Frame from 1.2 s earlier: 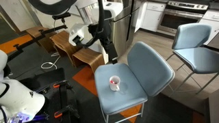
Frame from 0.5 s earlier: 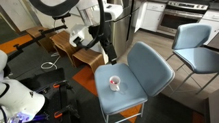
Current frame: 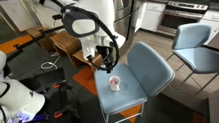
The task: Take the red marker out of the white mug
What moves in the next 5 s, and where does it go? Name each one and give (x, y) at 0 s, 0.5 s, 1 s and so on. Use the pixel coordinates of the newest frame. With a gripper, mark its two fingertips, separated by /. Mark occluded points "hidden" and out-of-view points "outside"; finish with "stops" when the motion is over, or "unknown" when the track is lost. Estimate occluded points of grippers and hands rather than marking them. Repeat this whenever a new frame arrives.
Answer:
gripper: (109, 72)/(105, 62) (109, 79)/(106, 68) (112, 78)/(108, 69) (114, 81)/(111, 74) (117, 84)/(114, 77) (120, 85)/(117, 79) (116, 85)/(114, 79) (115, 85)/(113, 79) (114, 85)/(113, 82) (114, 84)/(113, 82) (114, 81)/(113, 80)

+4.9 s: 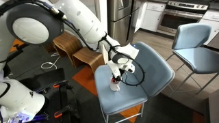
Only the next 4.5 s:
red marker: (115, 83) (116, 78) (116, 72) (118, 67) (117, 68) (117, 72) (119, 77) (126, 83) (129, 86) (128, 86)
gripper: (114, 82)/(113, 80) (116, 78)/(114, 76) (115, 71)/(114, 70) (118, 67)/(116, 66) (114, 68)/(113, 67) (113, 70)/(111, 69) (116, 72)/(112, 69) (119, 68)/(111, 64) (122, 68)/(113, 65) (126, 68)/(116, 65)

